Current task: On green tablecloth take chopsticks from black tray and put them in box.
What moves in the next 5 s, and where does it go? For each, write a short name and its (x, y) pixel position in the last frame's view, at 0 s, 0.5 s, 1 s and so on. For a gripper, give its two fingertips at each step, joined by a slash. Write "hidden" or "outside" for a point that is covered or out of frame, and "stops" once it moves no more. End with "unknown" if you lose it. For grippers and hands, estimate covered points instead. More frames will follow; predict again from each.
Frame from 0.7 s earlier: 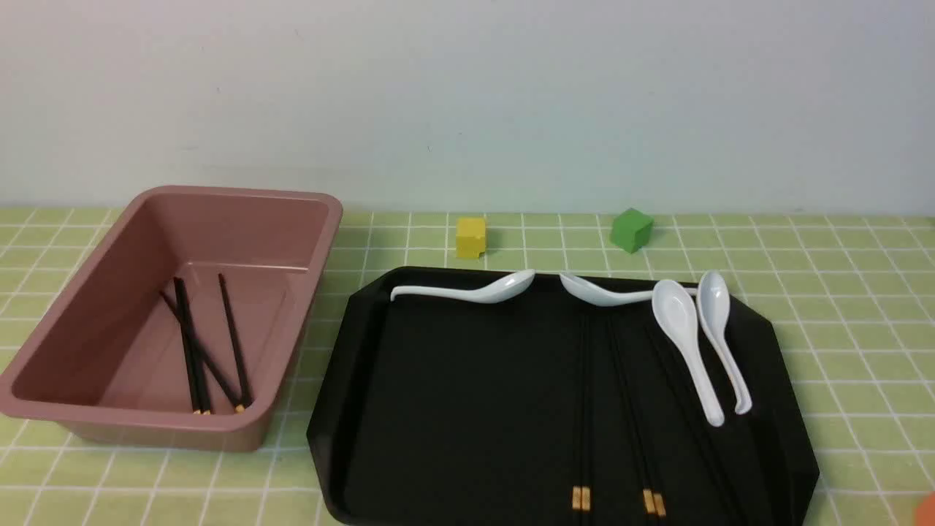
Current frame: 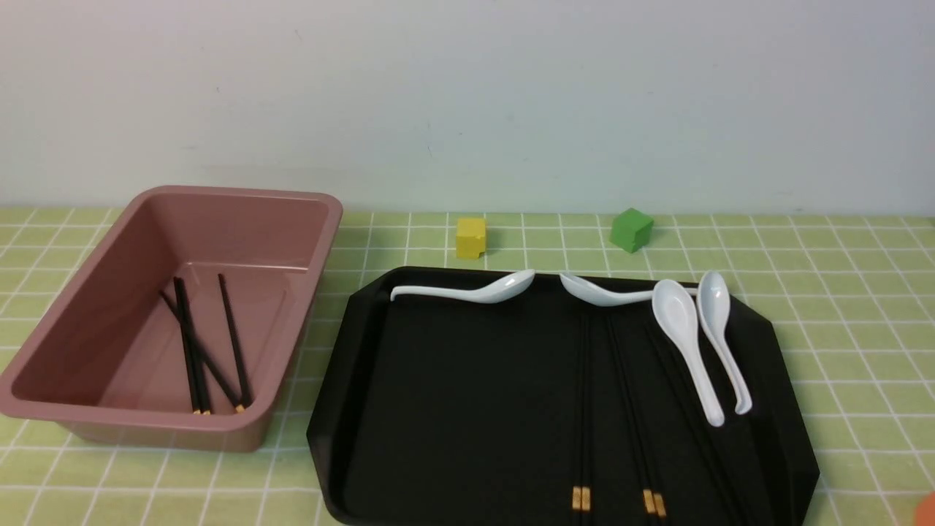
black chopstick with gold band: (581, 415) (581, 415) (581, 415) (581, 415) (581, 415) (581, 415) (581, 415) (581, 415) (581, 414) (586, 405) (557, 263)
black chopstick with gold band: (589, 415) (589, 415) (589, 415) (589, 415) (589, 415) (589, 415) (589, 415) (589, 415) (589, 414) (595, 405) (566, 263)
robot's left gripper: outside outside outside outside outside (282, 484)/(282, 484) (556, 496)/(556, 496) (626, 432)/(629, 433) (563, 421)/(607, 428) (569, 444)/(584, 446) (585, 283)/(603, 283)

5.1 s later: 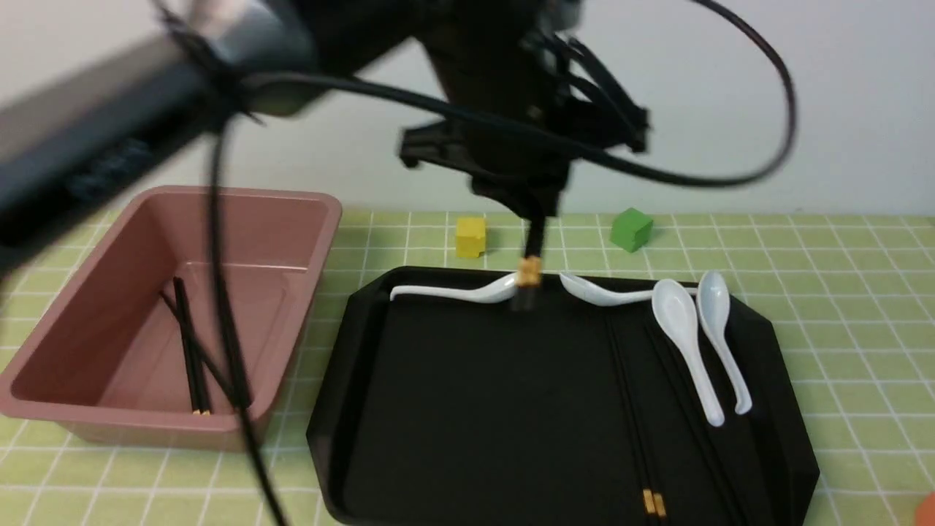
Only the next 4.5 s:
black chopstick with gold band: (538, 199) (165, 266) (177, 303) (186, 333) stops
black chopstick with gold band: (546, 199) (175, 264) (200, 293) (224, 320) (235, 339) stops
robot's left gripper: (532, 211)/(550, 210) (162, 277)/(180, 272) (186, 295)/(203, 290) (116, 209)/(137, 204) outside outside outside outside outside outside

